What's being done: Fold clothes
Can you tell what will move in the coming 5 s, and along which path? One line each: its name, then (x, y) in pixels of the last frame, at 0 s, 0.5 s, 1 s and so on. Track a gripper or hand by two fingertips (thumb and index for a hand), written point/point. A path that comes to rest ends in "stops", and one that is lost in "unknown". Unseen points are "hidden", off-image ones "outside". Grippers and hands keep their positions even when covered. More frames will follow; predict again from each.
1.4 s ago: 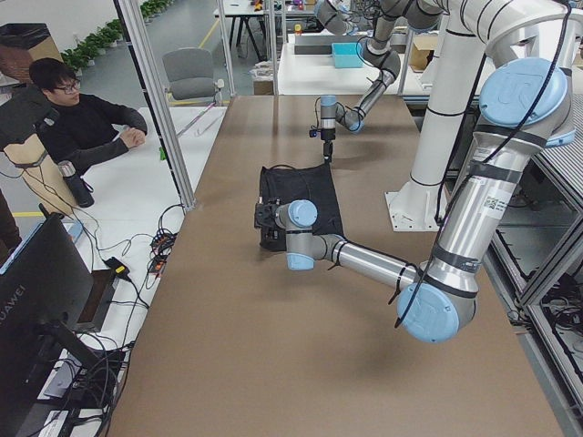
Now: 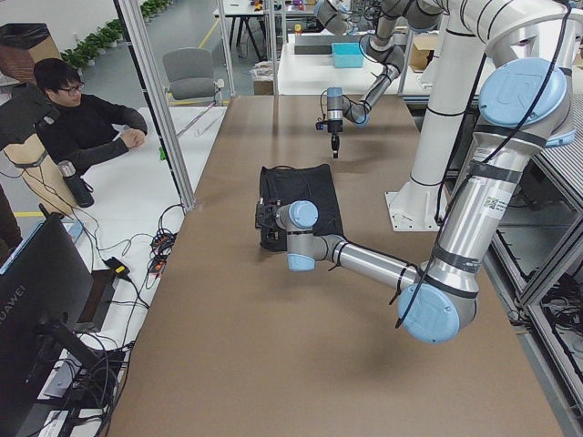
black garment: (300, 207) (300, 207) (300, 207) (301, 207) (307, 208) (313, 209) (318, 210) stops
left gripper: (269, 239)/(276, 239) (269, 240)/(276, 240) (269, 241)/(277, 241) (270, 241)/(277, 241) (270, 242)/(277, 242) (270, 244)/(277, 244) (270, 246)/(278, 246) (275, 251)/(283, 251) (289, 261)/(297, 260) (303, 271)/(311, 270) (312, 274)/(320, 274)
right gripper: (334, 158)/(337, 157) (330, 161)/(333, 160) (325, 163)/(328, 163) (324, 165)/(327, 165) (343, 170)/(346, 170) (359, 175)/(362, 174) (364, 177)/(367, 176) (362, 177)/(365, 175) (345, 168)/(348, 167) (328, 160)/(331, 160) (319, 156)/(322, 156)

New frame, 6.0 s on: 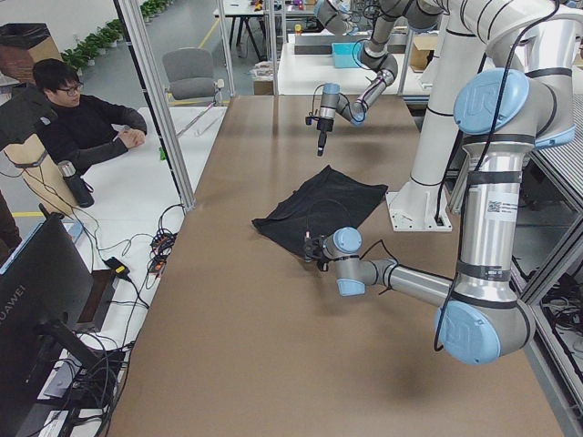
black garment: (322, 210) (317, 210) (312, 209) (302, 209) (293, 210) (290, 210) stops
left gripper: (320, 269)/(324, 268) (303, 258)/(307, 257) (286, 246)/(289, 247) (257, 225)/(260, 227) (230, 208)/(233, 210) (223, 217)/(226, 219) (216, 226)/(220, 228) (215, 230)/(219, 232) (215, 234)/(219, 236) stops
right gripper: (319, 156)/(322, 156) (318, 156)/(321, 156) (318, 156)/(321, 156) (317, 155)/(320, 155) (314, 154)/(317, 154) (306, 157)/(309, 157) (297, 160)/(300, 160) (285, 169)/(289, 170) (272, 178)/(277, 180) (262, 186)/(268, 189) (262, 187)/(266, 190)
hand on the left: (138, 132)/(144, 140) (138, 132)/(144, 140) (138, 132)/(144, 140) (138, 132)/(144, 140) (138, 132)/(144, 140) (137, 132)/(143, 140) (136, 132)/(143, 140) (128, 132)/(135, 140) (120, 131)/(127, 140) (113, 131)/(120, 139) (113, 131)/(120, 140)
hand on the right: (133, 129)/(138, 137) (133, 129)/(138, 137) (133, 129)/(138, 137) (133, 129)/(138, 137) (133, 129)/(138, 137) (132, 130)/(138, 137) (132, 130)/(137, 137) (124, 130)/(130, 137) (116, 129)/(122, 137) (109, 128)/(116, 137) (109, 129)/(116, 137)

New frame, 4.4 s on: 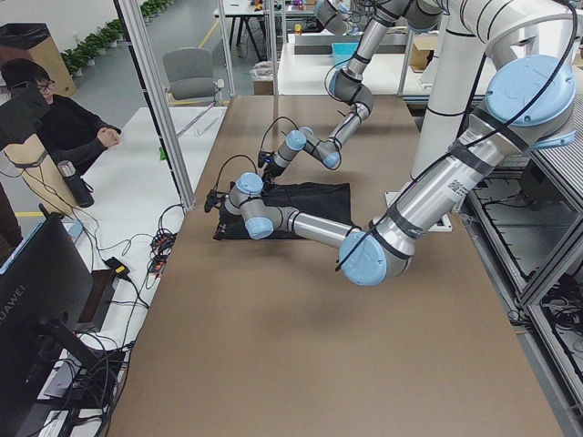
right gripper: (262, 186)/(268, 188) (262, 187)/(267, 189) (261, 189)/(265, 190) (261, 190)/(264, 191) (263, 185)/(266, 186) (264, 181)/(267, 182) (264, 176)/(266, 177) (261, 173)/(264, 174) (262, 171)/(265, 172) (277, 187)/(281, 188) (284, 188)/(287, 189)
hand on the left: (113, 131)/(120, 139) (113, 131)/(120, 140) (113, 132)/(120, 140) (113, 132)/(119, 140) (116, 131)/(124, 139) (117, 131)/(124, 139) (114, 132)/(121, 140) (106, 136)/(113, 143) (101, 140)/(107, 146) (105, 145)/(109, 147) (105, 146)/(109, 147)

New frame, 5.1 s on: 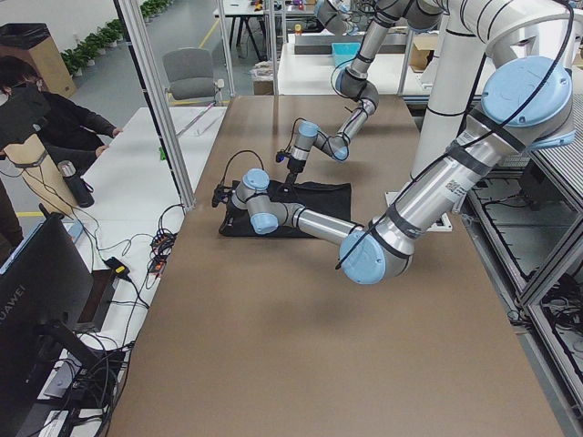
right gripper: (285, 188)/(288, 189) (290, 184)/(293, 185) (294, 179)/(297, 180) (299, 175)/(303, 176) (309, 179)/(313, 180) (319, 183)/(322, 184) (325, 184)/(329, 184) (331, 185)/(335, 185) (337, 186)/(341, 186) (339, 188)/(342, 188) (340, 191)/(342, 191)
hand on the right: (117, 130)/(122, 131) (111, 128)/(117, 131) (106, 126)/(112, 132) (101, 125)/(108, 132) (102, 125)/(108, 133) (102, 126)/(109, 134) (104, 127)/(110, 135) stops

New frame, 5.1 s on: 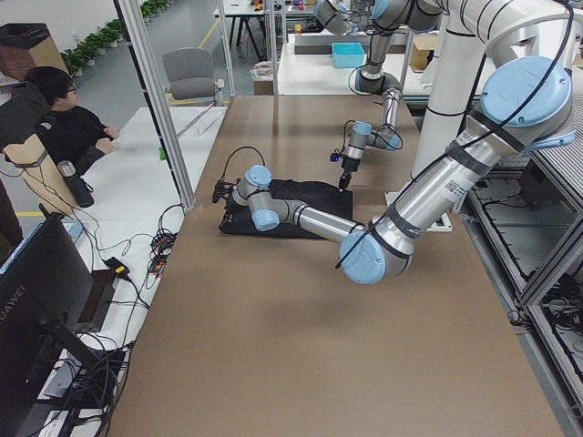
black garment: (289, 210) (289, 210) (288, 209) (288, 209) (288, 208) (287, 208) (287, 208) (286, 208) (287, 207) (295, 205) (304, 203)
left gripper: (220, 227)/(223, 229) (221, 227)/(225, 229) (260, 229)/(267, 230) (300, 231)/(309, 230) (322, 233)/(331, 233) (342, 236)/(350, 237) (351, 235)/(358, 236) (351, 230)/(356, 232) (351, 225)/(355, 226) (352, 216)/(356, 217) (353, 206)/(357, 207)
right gripper: (340, 191)/(343, 191) (339, 190)/(341, 190) (335, 187)/(338, 187) (332, 183)/(335, 184) (330, 183)/(333, 183) (329, 182)/(331, 182) (328, 182)/(331, 182) (329, 182)/(331, 182) (330, 181)/(333, 181) (342, 176)/(345, 176) (353, 171)/(356, 171)

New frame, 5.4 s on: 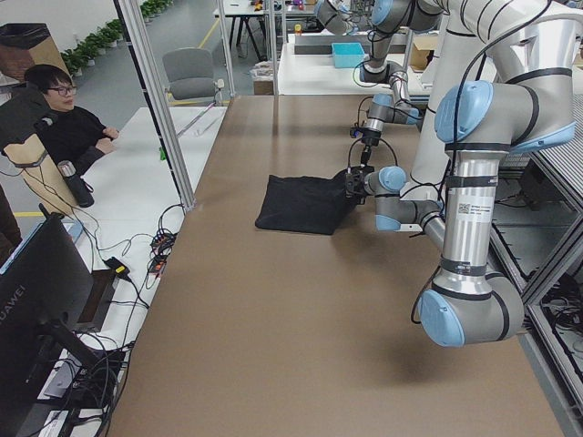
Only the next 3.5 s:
black garment: (310, 202) (303, 202) (297, 202) (292, 203) stops
left gripper: (354, 199)/(358, 200) (327, 204)/(331, 204) (300, 208)/(304, 209) (285, 211)/(289, 211) (280, 211)/(284, 212) (269, 212)/(275, 213) (249, 227)/(257, 229) (222, 255)/(230, 258)
right gripper: (362, 168)/(364, 168) (338, 167)/(341, 168) (315, 167)/(318, 168) (301, 168)/(303, 169) (295, 170)/(298, 171) (293, 170)/(296, 171) (288, 157)/(293, 157) (282, 134)/(287, 131)

